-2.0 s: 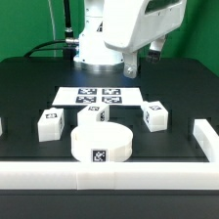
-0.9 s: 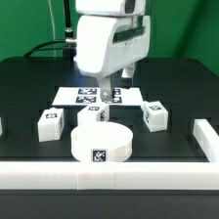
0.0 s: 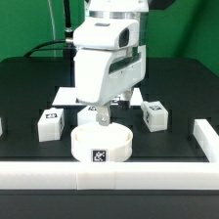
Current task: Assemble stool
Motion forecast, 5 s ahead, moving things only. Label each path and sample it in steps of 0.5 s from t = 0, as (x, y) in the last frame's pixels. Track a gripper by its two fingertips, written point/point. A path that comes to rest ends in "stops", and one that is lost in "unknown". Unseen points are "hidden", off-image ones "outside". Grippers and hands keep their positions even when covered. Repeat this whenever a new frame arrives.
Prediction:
round white stool seat: (102, 142) (103, 142) (104, 142) (104, 143) (100, 144) (109, 145) (148, 150) (171, 153) stops
gripper: (106, 124)/(121, 112) (106, 133)/(121, 120) (104, 138)/(118, 125) (110, 133)/(112, 131) (111, 132)/(111, 131) (119, 132)/(120, 131) (154, 138)/(155, 137) (174, 141)/(174, 140) (174, 140)/(175, 139) (173, 139)/(178, 126) (169, 115)/(176, 103)

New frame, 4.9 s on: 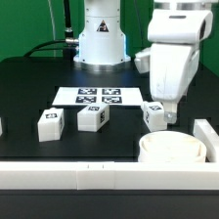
gripper: (172, 121)/(179, 108) (158, 102)/(170, 93) (154, 103)/(174, 95) (147, 106)/(178, 100) (140, 107)/(176, 105) (137, 106)/(172, 103) (138, 105)/(173, 103) (136, 105)/(170, 103) (138, 114)/(171, 112) (136, 119)/(169, 117) (145, 119)/(161, 118)

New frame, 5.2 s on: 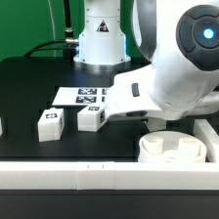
white tagged stool leg: (154, 116) (160, 98) (167, 80) (171, 73) (175, 63) (188, 71) (188, 83) (191, 93) (194, 103) (196, 110) (195, 114)
gripper: (146, 119)/(162, 118) (156, 93)/(174, 92) (160, 88)/(177, 87) (162, 66)/(181, 65) (164, 64)/(185, 63) (177, 70)/(198, 68) (176, 82)/(198, 79) (178, 101)/(200, 99) (183, 104)/(205, 101) (184, 107)/(206, 105) (184, 112)/(205, 109)

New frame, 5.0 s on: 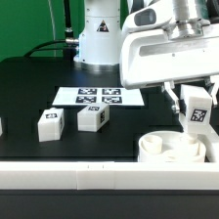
white tagged stool leg: (195, 114) (196, 118) (192, 118) (188, 119) (188, 119) (186, 119) (184, 119) stops
gripper: (184, 112)/(205, 109) (184, 115)/(205, 112) (183, 115)/(204, 112) (172, 117)/(212, 112) (172, 117)/(212, 112) (164, 113)/(203, 109) (160, 113)/(199, 109) (154, 109)/(194, 106) (151, 97)/(193, 95) (153, 101)/(192, 97) (157, 99)/(196, 91)

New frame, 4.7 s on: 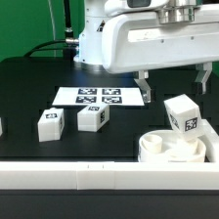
round white stool seat: (172, 151) (172, 151) (172, 151) (172, 151) (172, 151) (172, 151) (172, 151) (177, 152) stops
white tagged stool leg: (184, 119) (184, 119) (184, 119) (184, 119) (184, 119) (184, 119) (184, 119) (186, 120) (193, 121) (199, 121) (201, 122)
gripper: (154, 100)/(193, 95) (157, 101)/(194, 92) (160, 102)/(190, 91) (165, 104)/(179, 91) (178, 111)/(173, 96) (195, 115)/(172, 99) (197, 116)/(174, 101) (191, 113)/(179, 105) (193, 112)/(188, 104) (205, 113)/(208, 106) (197, 114)/(208, 108)

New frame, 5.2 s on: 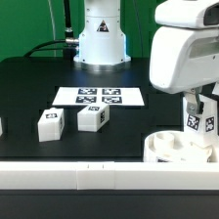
white tagged stool leg: (201, 122) (202, 122) (203, 122) (204, 122) (205, 123) (207, 123) (209, 123) stops
gripper: (197, 113)/(211, 108) (195, 112)/(216, 109) (193, 111)/(217, 111) (194, 111)/(217, 114) (197, 110)/(217, 115) (204, 109)/outside (208, 107)/outside (204, 95)/outside (199, 97)/outside (202, 97)/outside (206, 100)/outside

